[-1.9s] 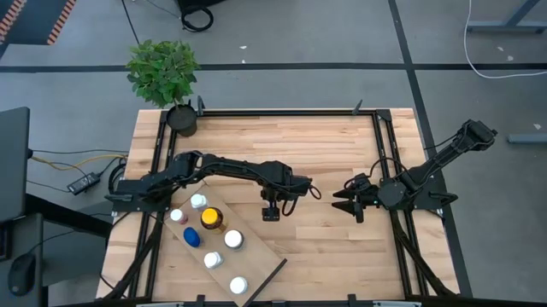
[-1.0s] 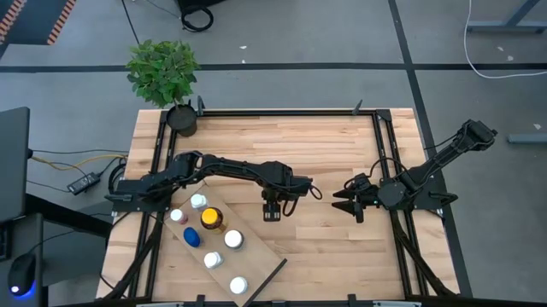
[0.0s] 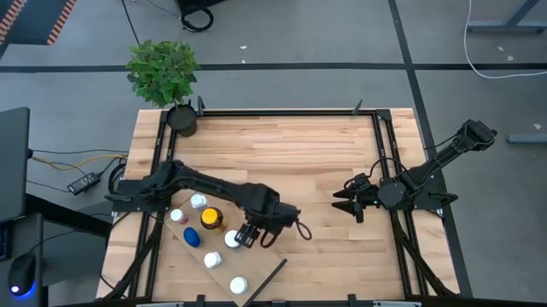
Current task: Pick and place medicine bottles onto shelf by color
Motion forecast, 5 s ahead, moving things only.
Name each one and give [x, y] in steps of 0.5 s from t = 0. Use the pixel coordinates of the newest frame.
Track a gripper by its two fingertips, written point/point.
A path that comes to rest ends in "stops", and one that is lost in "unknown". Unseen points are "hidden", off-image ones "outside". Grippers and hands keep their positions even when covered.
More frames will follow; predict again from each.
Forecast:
robot's left gripper: [261, 218]/[253, 231] [270, 221]/[263, 234] [268, 232]/[260, 244] [268, 236]/[261, 249] [266, 247]/[259, 259] [266, 253]/[259, 266] [264, 256]/[257, 268] [265, 256]/[258, 269] [261, 253]/[253, 268] [264, 250]/[257, 267] [260, 239]/[254, 257]
robot's right gripper: [331, 204]/[333, 195] [332, 208]/[333, 199] [333, 210]/[333, 200] [334, 212]/[334, 201] [334, 213]/[334, 203] stops

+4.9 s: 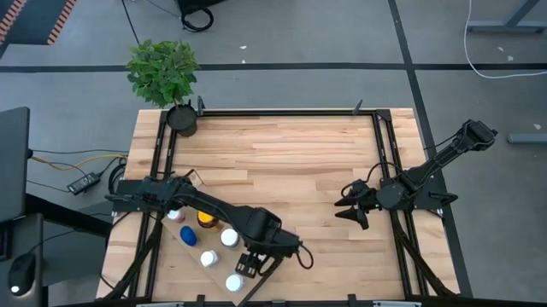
robot's left gripper: [259, 243]/[252, 260] [280, 208]/[279, 224] [291, 163]/[292, 163] [239, 141]/[239, 141] [199, 135]/[199, 135] [182, 144]/[182, 145] stops
robot's right gripper: [335, 215]/[334, 205] [332, 212]/[331, 204] [329, 192]/[327, 188] [331, 165]/[331, 165] [331, 153]/[331, 153] [347, 138]/[347, 138] [363, 139]/[363, 139] [352, 156]/[352, 156] [353, 154]/[353, 154] [371, 142]/[371, 142] [377, 139]/[377, 139]

